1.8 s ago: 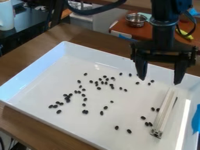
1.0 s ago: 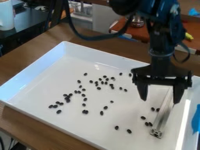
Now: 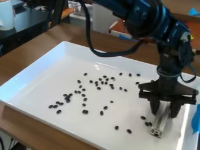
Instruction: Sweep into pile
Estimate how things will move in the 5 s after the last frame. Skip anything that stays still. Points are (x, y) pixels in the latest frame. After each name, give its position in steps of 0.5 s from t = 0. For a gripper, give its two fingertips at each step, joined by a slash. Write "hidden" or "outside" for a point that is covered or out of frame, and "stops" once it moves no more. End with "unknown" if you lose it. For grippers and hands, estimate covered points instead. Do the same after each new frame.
silver aluminum bar: (163, 113) (159, 110) (142, 102) (122, 93) (89, 83) (73, 80) (92, 81) (110, 82) (106, 88) (95, 96) (85, 105)
black beans: (99, 95) (98, 95) (95, 94) (92, 93) (81, 89) (69, 87) (67, 88) (65, 89) (62, 89) (61, 89) (59, 89)
black robot gripper: (155, 115)/(173, 118) (151, 112)/(168, 114) (135, 102)/(150, 106) (116, 93)/(129, 97) (83, 83)/(96, 87) (67, 80)/(80, 84) (85, 83)/(99, 85) (103, 85)/(118, 86) (98, 92)/(114, 93) (88, 99)/(103, 102) (78, 106)/(92, 110)

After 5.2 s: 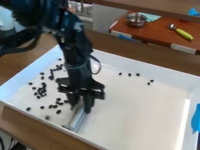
silver aluminum bar: (81, 108) (52, 96) (48, 87) (82, 80) (113, 80) (142, 88) (156, 90) (158, 92) (141, 87) (114, 79) (99, 72)
black beans: (58, 89) (49, 85) (44, 82) (44, 82) (44, 81) (44, 81) (44, 81) (44, 81) (43, 81) (42, 79) (42, 76)
black robot gripper: (74, 109)/(87, 113) (45, 97)/(58, 101) (42, 87)/(54, 92) (75, 82)/(89, 85) (107, 82)/(121, 85) (134, 92)/(149, 95) (148, 95)/(163, 97) (150, 97)/(165, 99) (134, 91)/(148, 93) (108, 81)/(120, 83) (93, 75)/(105, 75)

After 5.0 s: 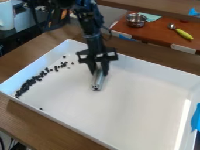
silver aluminum bar: (99, 72) (81, 68) (61, 73) (45, 82) (46, 90) (60, 98) (53, 108) (40, 106) (53, 95) (78, 91) (119, 110)
black beans: (42, 76) (39, 76) (32, 83) (20, 92) (17, 95) stops
white rectangular tray: (111, 96) (111, 96) (107, 99) (99, 103) (96, 105) stops
black robot gripper: (93, 75)/(105, 75) (75, 72)/(86, 70) (56, 77)/(67, 75) (38, 86)/(53, 84) (38, 93)/(54, 92) (53, 99)/(67, 100) (47, 107)/(61, 111) (34, 104)/(47, 109) (47, 94)/(60, 99) (72, 89)/(86, 94) (111, 108)/(127, 113)

